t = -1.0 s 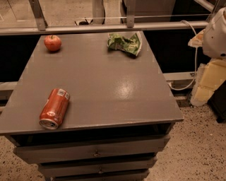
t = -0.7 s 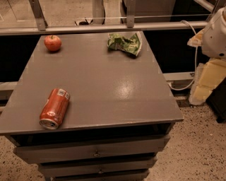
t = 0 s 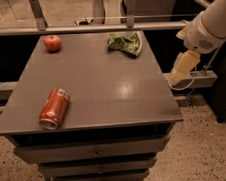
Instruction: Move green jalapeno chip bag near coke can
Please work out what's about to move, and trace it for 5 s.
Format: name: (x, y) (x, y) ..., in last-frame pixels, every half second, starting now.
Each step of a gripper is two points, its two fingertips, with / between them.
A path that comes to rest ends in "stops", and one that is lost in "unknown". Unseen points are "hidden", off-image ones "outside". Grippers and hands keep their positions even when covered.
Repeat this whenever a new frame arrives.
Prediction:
green jalapeno chip bag: (125, 44) (125, 44) (125, 44) (125, 44) (125, 44) (125, 44) (124, 44) (123, 42) (123, 39) (122, 43) (122, 46)
robot gripper with yellow fingers: (172, 83)/(177, 35) (157, 62)/(170, 25) (151, 55)/(166, 21) (142, 53)/(156, 26) (133, 51)/(145, 32) (125, 51)/(136, 35) (121, 49)/(130, 38) (123, 44)/(129, 36) (125, 40)/(127, 35) (124, 43)/(127, 38) (124, 46)/(127, 41)

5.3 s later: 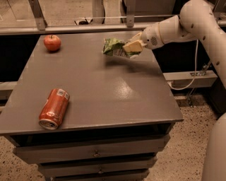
green jalapeno chip bag: (121, 48) (117, 53) (113, 63) (108, 77) (103, 84) (98, 89) (94, 92) (93, 95) stops
robot gripper with yellow fingers: (124, 48)/(127, 42) (119, 52)/(122, 46) (116, 62)/(118, 55) (112, 75)/(114, 68) (107, 83)/(108, 76) (102, 88)/(103, 81) (99, 91)/(100, 84) (96, 95)/(98, 86) (101, 103)/(102, 77) (114, 101)/(115, 59) (138, 74)/(139, 31)

